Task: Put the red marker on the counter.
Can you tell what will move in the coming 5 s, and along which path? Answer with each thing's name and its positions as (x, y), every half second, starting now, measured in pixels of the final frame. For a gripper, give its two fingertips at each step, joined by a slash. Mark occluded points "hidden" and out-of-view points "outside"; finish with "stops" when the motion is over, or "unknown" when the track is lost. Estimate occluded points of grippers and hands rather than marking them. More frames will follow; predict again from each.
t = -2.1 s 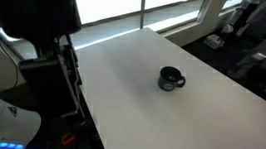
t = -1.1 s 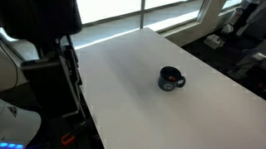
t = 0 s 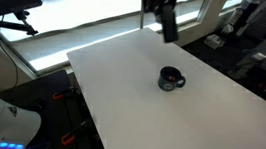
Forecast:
gripper: outside/(172, 40) outside/(224, 7) outside/(258, 2) outside/(230, 17) outside/(228, 10) outside/(199, 0) outside/(190, 11) (213, 12)/(180, 18) (217, 36)/(185, 38) (208, 37)/(179, 38) (198, 49)/(173, 48)

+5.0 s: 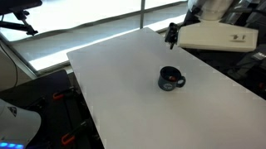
gripper: (198, 49)/(173, 48) (193, 61)/(170, 59) (194, 62)/(171, 60) (187, 68)/(167, 65) (183, 72)/(164, 69) (183, 72)/(165, 70) (182, 76)/(164, 73) (181, 77)/(164, 74) (177, 78)/(169, 77) (175, 78)/(171, 78) (178, 74)/(174, 74)

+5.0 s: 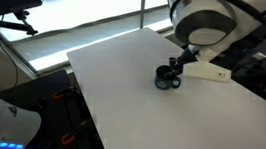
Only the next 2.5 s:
red marker: (170, 74) (175, 58) (164, 40) (149, 40) (145, 57) (142, 68)
gripper: (178, 74)/(174, 74) (184, 53)/(180, 53) (172, 35)/(168, 35) (156, 34)/(152, 35) (151, 55)/(148, 55) (147, 67)/(144, 67)

